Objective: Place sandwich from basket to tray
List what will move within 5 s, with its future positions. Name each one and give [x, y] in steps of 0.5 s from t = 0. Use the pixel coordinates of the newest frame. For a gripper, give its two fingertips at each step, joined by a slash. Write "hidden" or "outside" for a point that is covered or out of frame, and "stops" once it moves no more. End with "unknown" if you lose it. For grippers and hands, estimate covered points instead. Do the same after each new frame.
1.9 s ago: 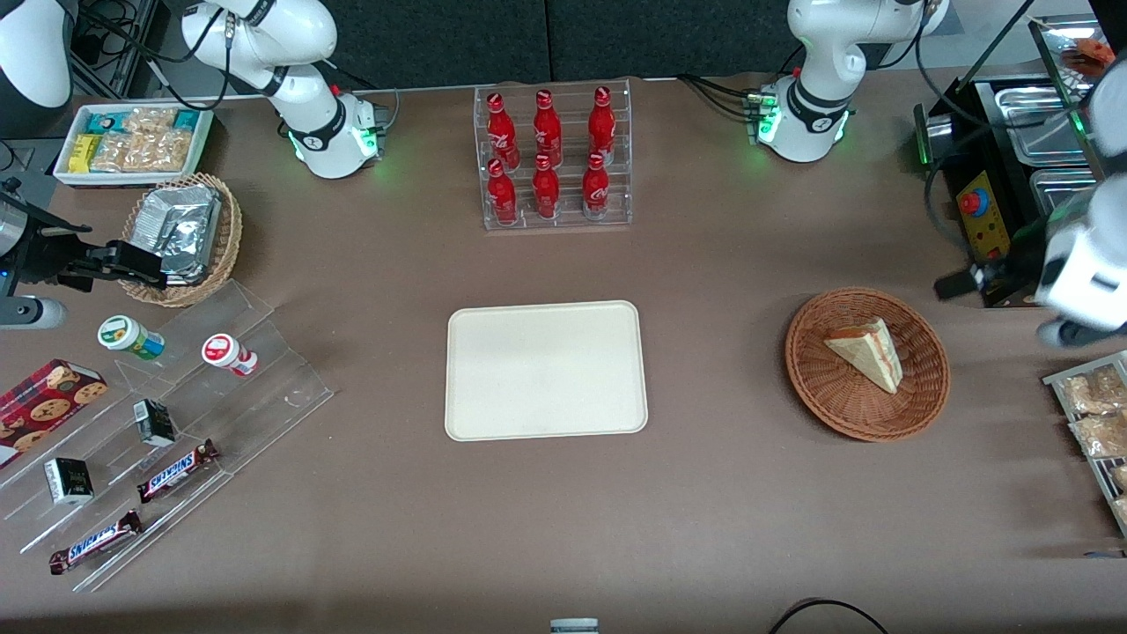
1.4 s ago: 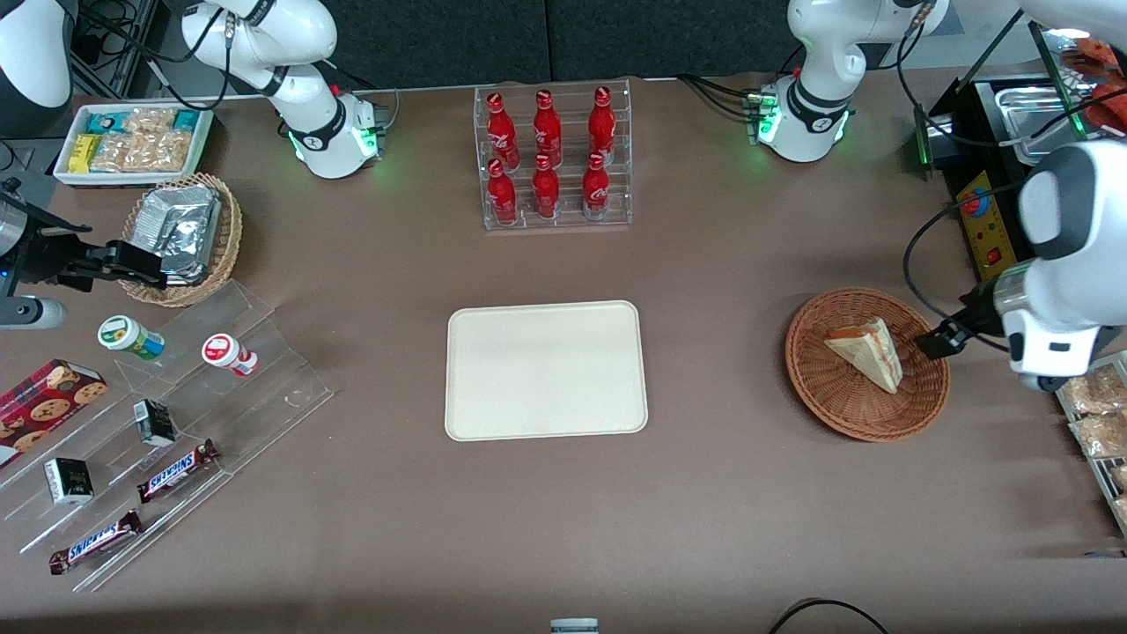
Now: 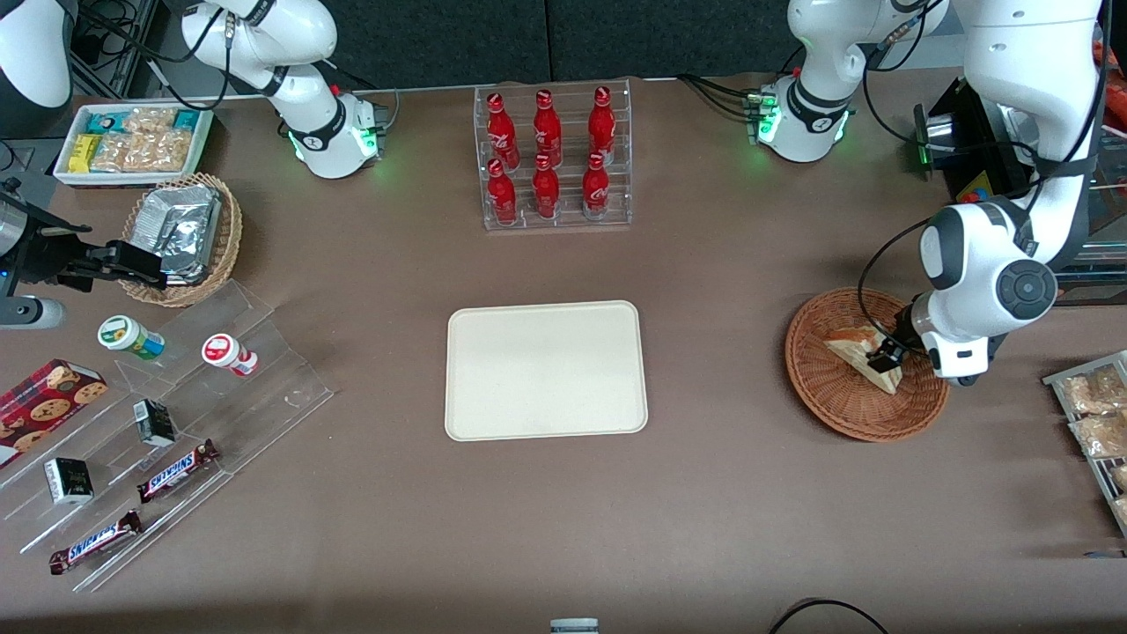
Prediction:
triangular sandwich: [866, 352] [866, 352] [866, 352] [865, 351] [861, 347] [858, 343] [803, 327] [701, 318] [596, 319] [565, 351] [555, 367]
gripper: [871, 357]/[897, 320] [880, 362]/[908, 323] [881, 363]/[909, 324] [865, 363]/[892, 326] [867, 355]/[878, 339] [875, 345]/[883, 336] [807, 317]/[815, 312] [685, 280]/[694, 277] [593, 300]/[601, 299] [560, 334]/[569, 334] [563, 354]/[571, 353]

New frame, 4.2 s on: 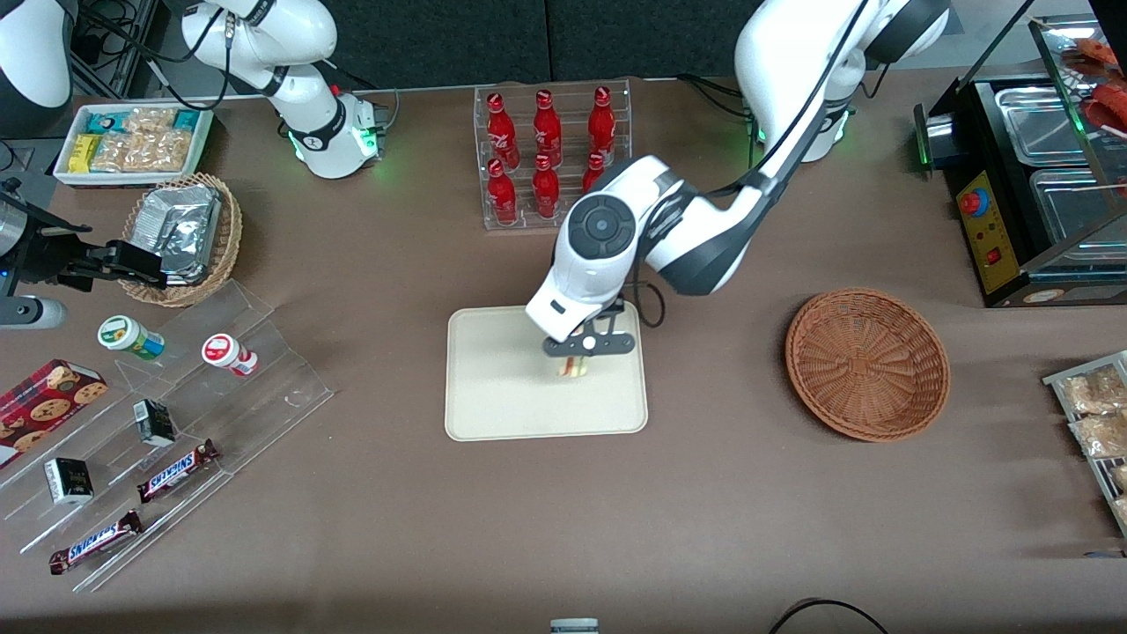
triangular sandwich: [572, 342] [560, 357] [552, 374] stops
gripper: [572, 320]/[581, 320] [562, 340]/[570, 340] [558, 361]/[566, 361] [548, 359]/[556, 359] [539, 363]/[560, 363] [533, 369]/[581, 368] [556, 361]/[608, 355] [642, 328]/[702, 324] [781, 291]/[845, 295] [853, 269]/[918, 274] [910, 244]/[978, 250]

